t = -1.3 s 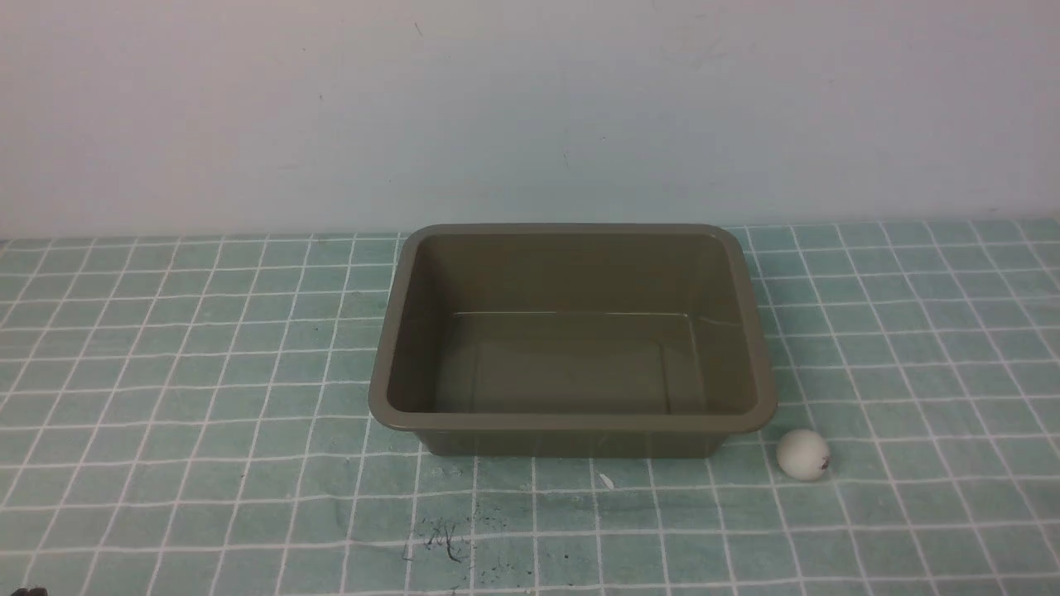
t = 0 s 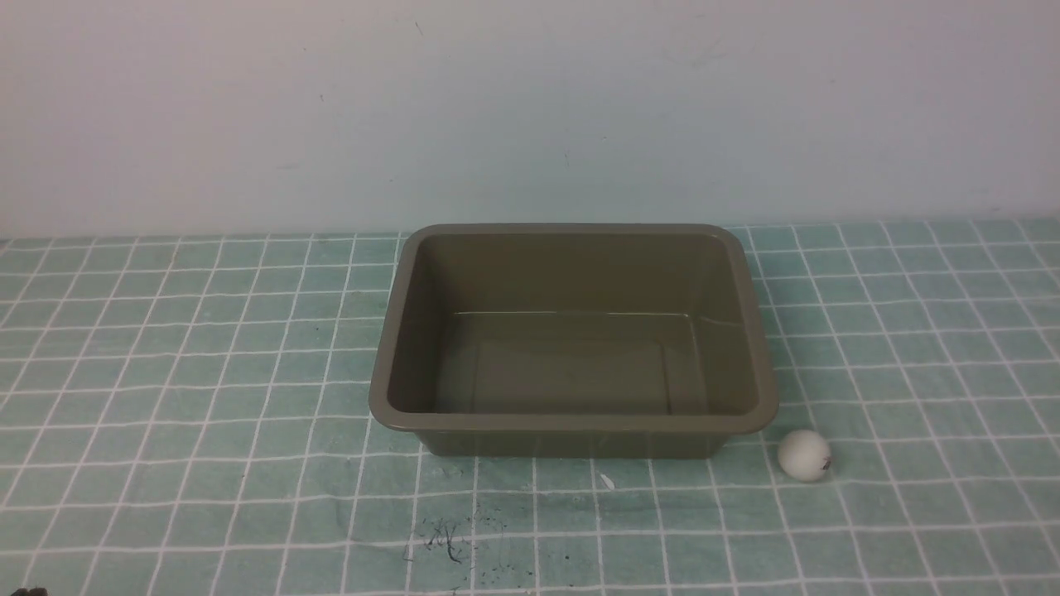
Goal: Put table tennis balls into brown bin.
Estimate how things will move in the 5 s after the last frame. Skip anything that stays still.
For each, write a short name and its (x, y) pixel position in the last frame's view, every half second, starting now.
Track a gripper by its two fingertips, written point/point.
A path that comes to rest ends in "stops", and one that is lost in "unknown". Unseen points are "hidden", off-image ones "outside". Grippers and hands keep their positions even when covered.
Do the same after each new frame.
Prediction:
white table tennis ball: (803, 454) (803, 454) (803, 454) (803, 454) (836, 447) (679, 298) (622, 307) (574, 315) (565, 318) (570, 321) (589, 321)
black robot gripper: outside (962, 315)/(972, 356) (859, 351)/(885, 396) (788, 431)/(859, 437) (787, 417)/(805, 464) (648, 260)/(648, 305) outside outside outside outside outside

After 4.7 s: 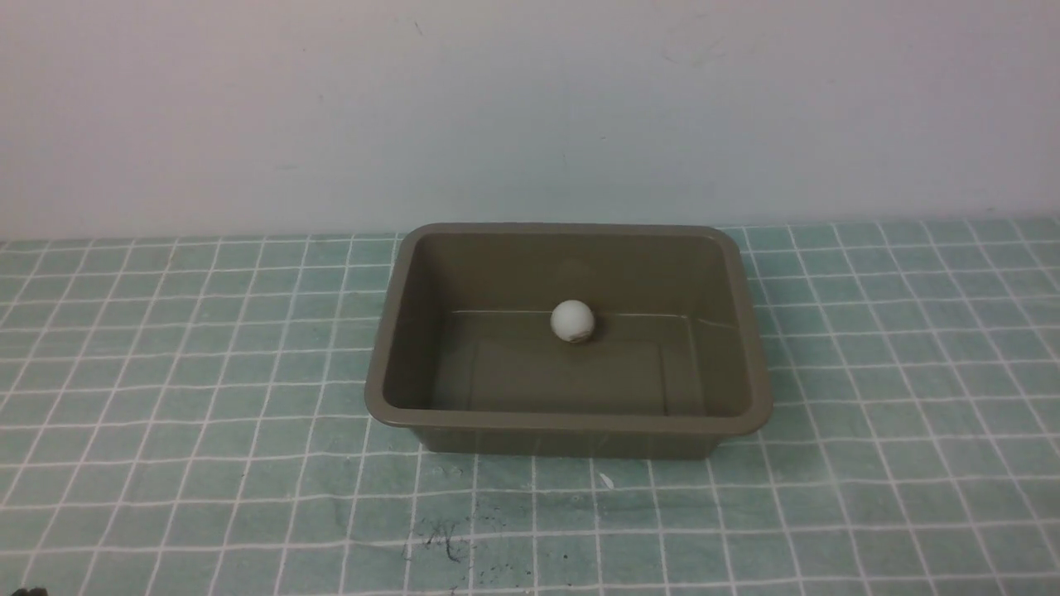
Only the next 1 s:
white table tennis ball: (573, 321) (600, 321) (629, 321)

